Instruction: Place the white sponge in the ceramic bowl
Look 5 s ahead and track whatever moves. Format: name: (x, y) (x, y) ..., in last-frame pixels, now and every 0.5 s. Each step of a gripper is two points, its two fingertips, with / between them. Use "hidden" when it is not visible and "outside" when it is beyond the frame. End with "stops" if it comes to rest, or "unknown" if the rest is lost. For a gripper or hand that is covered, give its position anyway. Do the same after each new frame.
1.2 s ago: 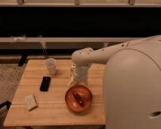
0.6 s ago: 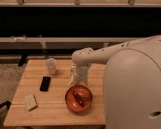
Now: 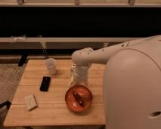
robot gripper: (68, 87)/(90, 87) (68, 87)/(90, 87) (68, 87)/(90, 87) (67, 87)/(89, 87) (54, 96)/(75, 93) (34, 109)/(56, 101) (25, 114)/(47, 104) (20, 115)/(42, 105) stops

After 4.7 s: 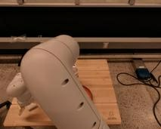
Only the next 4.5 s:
white sponge: (31, 103) (31, 103) (31, 103) hidden hidden hidden (49, 100) (65, 97) (77, 97) (80, 98)
robot gripper: (20, 115)/(42, 105) (20, 115)/(42, 105) (20, 113)/(42, 103) (21, 112)/(41, 102) (26, 107)/(37, 103) (29, 106)/(40, 102) (44, 105)/(54, 101) (61, 101)/(71, 99) (72, 100)/(83, 99) (74, 100)/(87, 99)

